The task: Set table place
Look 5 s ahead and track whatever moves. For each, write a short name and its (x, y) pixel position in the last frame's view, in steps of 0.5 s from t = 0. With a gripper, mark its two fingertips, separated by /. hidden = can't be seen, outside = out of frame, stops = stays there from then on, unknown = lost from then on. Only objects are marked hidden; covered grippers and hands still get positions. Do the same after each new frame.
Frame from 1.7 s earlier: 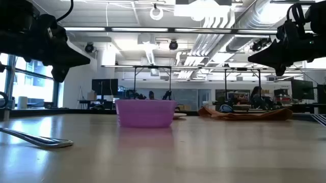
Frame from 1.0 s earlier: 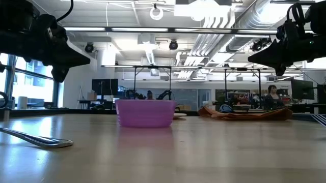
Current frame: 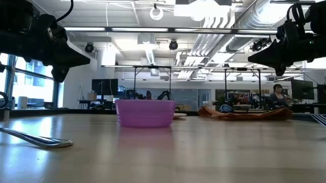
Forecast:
white plate: (157, 116) (157, 116) (157, 116) (157, 116) (157, 116) (157, 116) (157, 116) (157, 116) (157, 116) (162, 116) (169, 116)
robot's left gripper: (90, 62)/(90, 62) (91, 62)/(91, 62) (93, 55)/(93, 55) (93, 57)/(93, 57) (93, 60)/(93, 60) (92, 58)/(92, 58) (91, 61)/(91, 61) stops
robot's right gripper: (248, 61)/(248, 61) (248, 61)/(248, 61) (248, 60)/(248, 60) (242, 54)/(242, 54) (201, 68)/(201, 68) (162, 72)/(162, 72) (150, 108)/(150, 108) (156, 115)/(156, 115) (157, 115)/(157, 115) (161, 120)/(161, 120) (172, 119)/(172, 119)

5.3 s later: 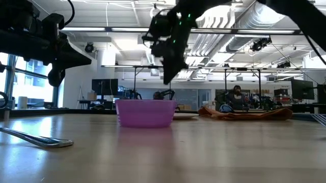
pink plastic bowl: (146, 113) (146, 113) (146, 113) (146, 113) (150, 106) (159, 94) (168, 90) (167, 104) (171, 106) (169, 108) (168, 109)
robot's right gripper: (166, 86)/(166, 86) (173, 65)/(173, 65) (170, 89)/(175, 93) (156, 101)/(163, 104) (163, 115)/(164, 115) (166, 73)/(166, 73) (176, 88)/(176, 88) (175, 103)/(175, 103) (179, 105)/(179, 105) (176, 107)/(177, 107) (175, 91)/(178, 92)

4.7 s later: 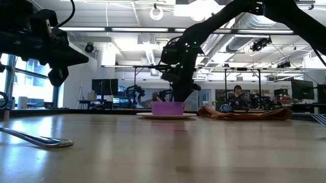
fork with pink handle: (322, 120) (322, 120) (322, 120) (322, 120) (322, 120) (320, 122) (317, 125) (280, 102) (235, 72) (190, 42) (187, 45)
robot's left gripper: (88, 61)/(88, 60) (88, 61)/(88, 61) (88, 61)/(88, 61) (89, 67)/(89, 67) (89, 67)/(89, 67) (89, 67)/(89, 67) (89, 67)/(89, 67) (92, 56)/(92, 56) (114, 38)/(114, 35) (166, 35)/(169, 20) (171, 28)/(173, 15)
robot's right gripper: (175, 106)/(178, 107) (182, 67)/(186, 67) (241, 31)/(248, 32) outside outside outside outside (249, 66)/(249, 66) (192, 47)/(192, 47) (187, 42)/(187, 42) (191, 45)/(191, 45)

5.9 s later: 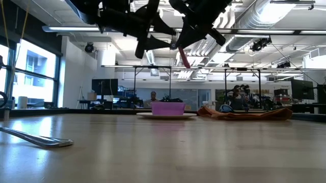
fork with pink handle: (180, 50) (180, 49) (180, 47) (172, 48) (142, 65) (118, 84) (123, 109) (123, 110) (122, 112) (120, 114) (119, 115)
robot's left gripper: (171, 45)/(176, 35) (175, 43)/(180, 33) (178, 39)/(178, 39) (179, 39)/(179, 39) (136, 42)/(136, 42) (125, 80)/(125, 80) (133, 105)/(133, 105) (132, 106)/(132, 106) (129, 112)/(129, 112) (125, 115)/(125, 115) (125, 115)/(127, 114)
robot's right gripper: (178, 47)/(178, 47) (177, 47)/(177, 47) (177, 46)/(177, 46) (172, 39)/(180, 46) (205, 13)/(212, 21) (202, 21)/(209, 28) stops

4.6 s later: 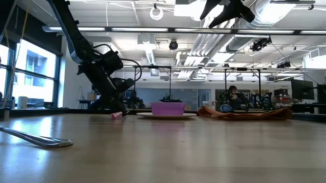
robot's left gripper: (125, 115)/(125, 115) (125, 115)/(127, 114) (119, 111)/(123, 109) (106, 108)/(106, 107) (100, 110)/(100, 110) (105, 119)/(105, 119) (110, 119)/(110, 119) (116, 116)/(116, 116) (127, 95)/(127, 95) (50, 71)/(49, 70) outside

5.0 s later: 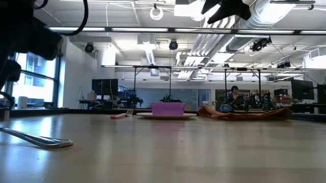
metal spoon: (27, 137) (27, 137) (31, 138) (62, 120) (110, 91) (143, 31) (148, 31) (148, 31) (148, 32) (152, 37) (157, 41)
robot's left gripper: outside outside outside outside (65, 79)/(65, 79) (114, 26)/(114, 26) (120, 27)/(120, 27) stops
robot's right gripper: (202, 15)/(208, 23) (203, 13)/(209, 22) (203, 14)/(208, 22) (203, 14)/(208, 22) (198, 5)/(202, 17) (173, 27)/(176, 36) (173, 36)/(175, 45) (169, 45)/(171, 54) (179, 39)/(181, 48) (174, 39)/(176, 48) (169, 42)/(169, 43)

